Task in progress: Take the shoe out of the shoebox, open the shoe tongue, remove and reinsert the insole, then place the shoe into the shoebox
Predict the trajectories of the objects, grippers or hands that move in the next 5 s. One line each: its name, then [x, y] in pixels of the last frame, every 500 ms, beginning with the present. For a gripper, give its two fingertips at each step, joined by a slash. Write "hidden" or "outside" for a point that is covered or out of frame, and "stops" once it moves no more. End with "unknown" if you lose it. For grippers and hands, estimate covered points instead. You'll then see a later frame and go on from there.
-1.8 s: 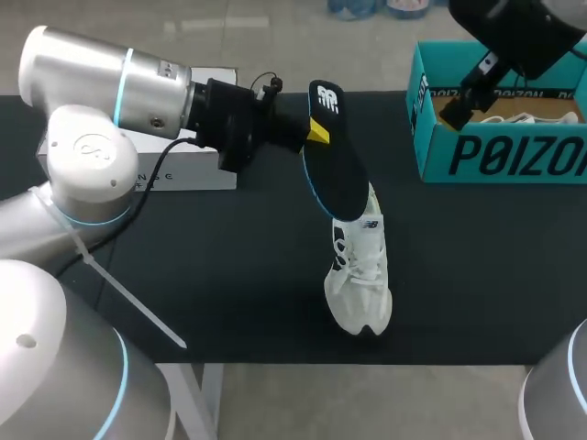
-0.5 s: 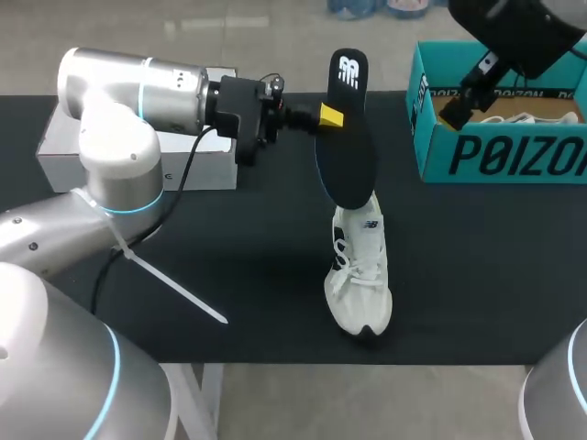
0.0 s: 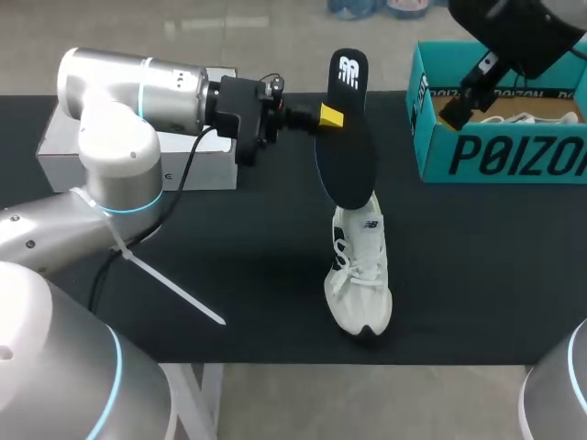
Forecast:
black insole: [347, 133] [347, 133] [347, 133] [347, 133] [347, 133] [347, 133] [347, 133] [348, 130] [349, 126] [354, 127] [359, 128]
robot's left gripper: [342, 124]/[341, 125] [342, 124]/[341, 125] [341, 124]/[341, 125] [341, 124]/[341, 125] [342, 124]/[341, 125] [342, 124]/[341, 125] [342, 124]/[341, 125] [342, 124]/[341, 125] [343, 120]/[340, 129] [320, 128]/[305, 169] [281, 147]/[268, 195]
robot's right gripper: [447, 125]/[487, 79] [445, 123]/[483, 86] [425, 128]/[453, 114] [390, 139]/[404, 138] [365, 142]/[372, 142] [357, 139]/[363, 141] [351, 142]/[357, 145] [350, 139]/[351, 140] [352, 138]/[353, 138] [359, 140]/[360, 141] [363, 142]/[363, 142]

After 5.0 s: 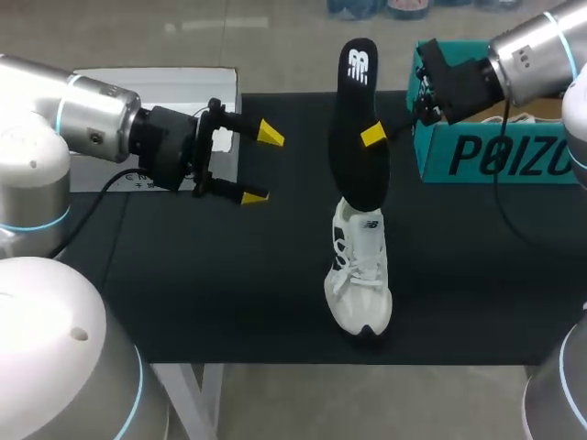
black insole: [359, 128] [357, 128] [357, 128] [357, 128] [357, 128] [359, 130] [366, 134] [363, 137] [356, 137] [357, 147] [359, 168]
robot's left gripper: [281, 147]/[268, 195] [258, 146]/[249, 194] [248, 150]/[239, 198] [248, 150]/[239, 198] [238, 147]/[219, 198] [230, 154]/[207, 205] stops
robot's right gripper: [363, 142]/[363, 142] [362, 141]/[362, 141] [361, 141]/[362, 141] [361, 141]/[362, 141] [361, 141]/[362, 141] [361, 141]/[362, 141] [369, 144]/[369, 144] [362, 145]/[362, 145] [359, 148]/[360, 148] [362, 160]/[362, 160] [361, 182]/[362, 181]

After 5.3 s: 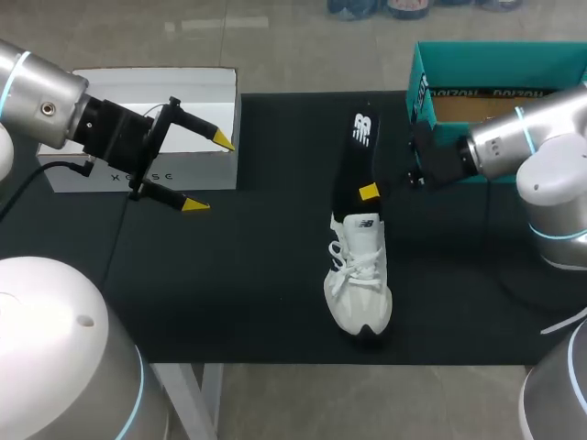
black insole: [359, 181] [357, 197] [358, 199] [362, 197] [363, 198] [363, 198] [363, 206] [364, 217] [364, 227] [363, 229] [363, 239]
robot's right gripper: [361, 196]/[362, 195] [362, 215]/[363, 215] [358, 218]/[364, 216] [355, 206]/[369, 201] [359, 199]/[374, 195] [362, 192]/[372, 189] [367, 201]/[368, 201] [363, 224]/[364, 224] [360, 214]/[368, 212] [362, 202]/[363, 202] [364, 212]/[364, 211]

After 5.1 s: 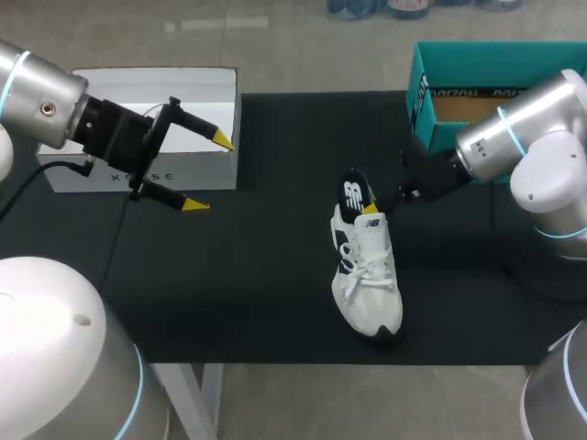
black insole: [363, 241] [365, 256] [366, 254] [365, 257] [366, 264] [366, 269] stops
robot's right gripper: [365, 217]/[365, 217] [366, 241]/[368, 241] [364, 218]/[372, 216] [367, 224]/[368, 224] [364, 231]/[370, 230] [368, 206]/[392, 205] [365, 208]/[401, 209] [360, 204]/[403, 199] [364, 197]/[379, 196] [362, 220]/[362, 220] [354, 245]/[354, 245]

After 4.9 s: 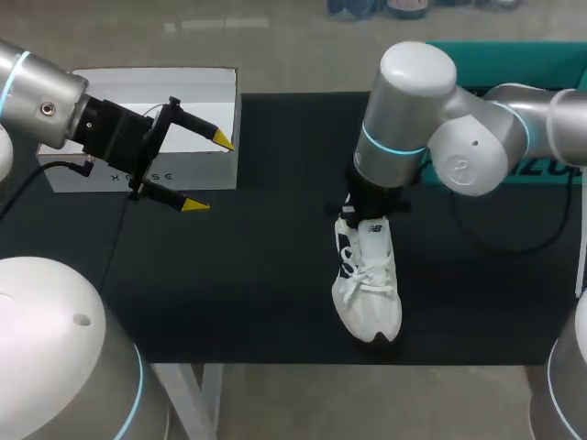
robot's right gripper: [356, 243]/[356, 243] [355, 230]/[355, 230] [360, 245]/[360, 245] [366, 240]/[366, 240] [377, 236]/[377, 236] [363, 248]/[378, 245] [344, 244]/[387, 238] [346, 218]/[391, 212] [354, 231]/[394, 224] [369, 236]/[374, 235] [366, 231]/[366, 231]

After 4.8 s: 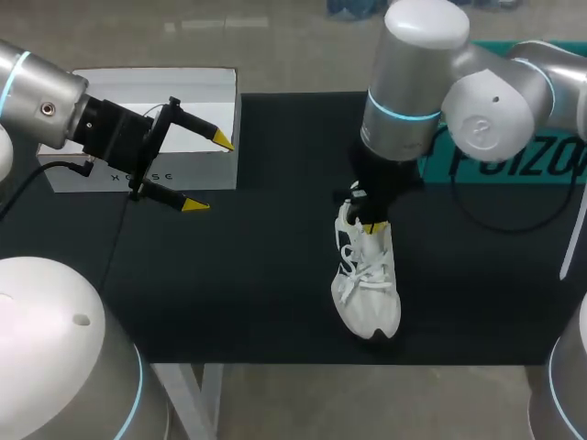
robot's right gripper: [368, 232]/[368, 232] [366, 214]/[366, 214] [348, 200]/[371, 191] [343, 229]/[365, 203] [363, 237]/[360, 205] [372, 218]/[355, 183] [362, 209]/[351, 175] [362, 207]/[355, 175] [362, 213]/[359, 182] [363, 211]/[362, 180] [365, 203]/[365, 192]

